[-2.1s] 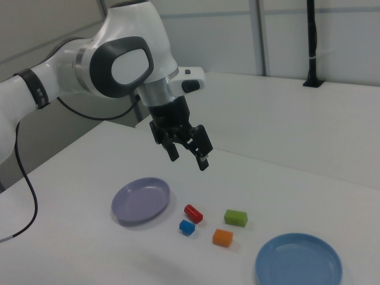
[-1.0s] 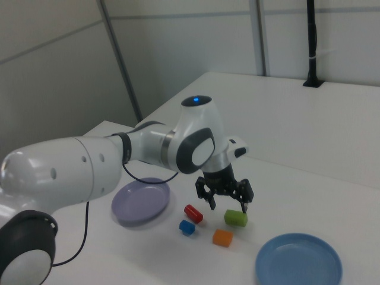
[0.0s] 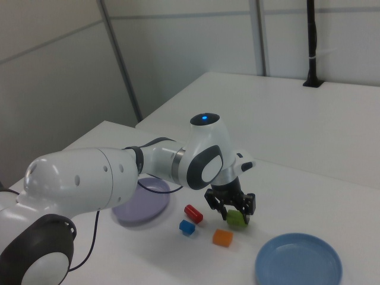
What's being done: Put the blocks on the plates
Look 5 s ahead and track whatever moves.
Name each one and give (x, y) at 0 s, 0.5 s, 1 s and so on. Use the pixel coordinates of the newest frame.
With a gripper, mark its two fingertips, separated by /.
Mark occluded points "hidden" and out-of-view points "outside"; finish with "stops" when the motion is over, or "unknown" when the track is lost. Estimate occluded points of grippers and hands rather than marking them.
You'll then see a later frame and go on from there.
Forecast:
green block: (237, 219) (272, 230) (295, 241) (300, 253) stops
orange block: (223, 238) (223, 238) (223, 238) (223, 238) (223, 238) (223, 238) (223, 238) (224, 239) (246, 253) (267, 267) (283, 277)
gripper: (246, 222)/(227, 219) (274, 214)/(252, 209) (309, 253)/(285, 245) (314, 252)/(286, 244) (291, 249)/(256, 239) (236, 236)/(205, 229) (235, 237)/(205, 230) (232, 242)/(211, 236) (240, 238)/(222, 234) (284, 263)/(264, 255) (296, 284)/(271, 272)

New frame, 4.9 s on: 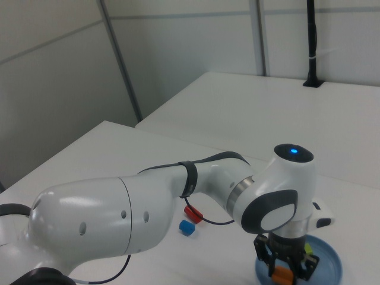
red cylinder block: (194, 214) (194, 214) (194, 214) (194, 214) (193, 215) (192, 216) (191, 217) (190, 217) (190, 218) (175, 207) (150, 186)
gripper: (294, 284)/(274, 276) (297, 277)/(262, 261) (238, 226)/(212, 212) (205, 208)/(188, 192) (202, 211)/(185, 198) (211, 218)/(194, 206) (209, 220)/(191, 208) (201, 219)/(182, 209) (201, 225)/(183, 221) (198, 219)/(182, 215) (162, 190)/(146, 187)

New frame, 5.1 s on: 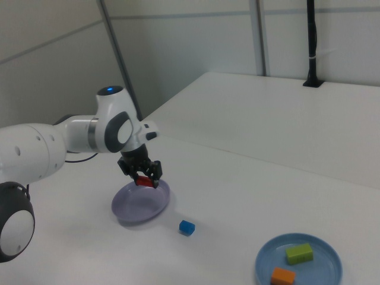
red cylinder block: (145, 182) (148, 186) (152, 190) (156, 194) stops
blue cube: (187, 227) (187, 227) (187, 227) (187, 227) (187, 227) (187, 227) (171, 218) (155, 208) (139, 199) (140, 200) (140, 202)
gripper: (156, 187)/(140, 184) (155, 190)/(141, 187) (161, 195)/(140, 192) (181, 196)/(160, 191) (196, 218)/(173, 214) (194, 231)/(179, 228) (187, 220)/(178, 218) (151, 202)/(142, 201) (146, 201)/(136, 199) (152, 191)/(133, 185) (170, 183)/(149, 177)

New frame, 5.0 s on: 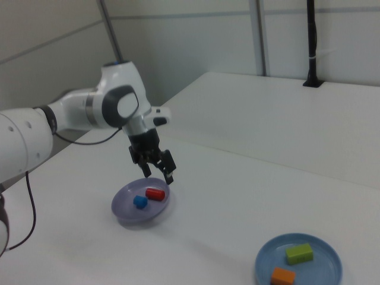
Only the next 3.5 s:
gripper: (170, 183)/(149, 177) (163, 163)/(141, 156) (169, 165)/(145, 157) stops

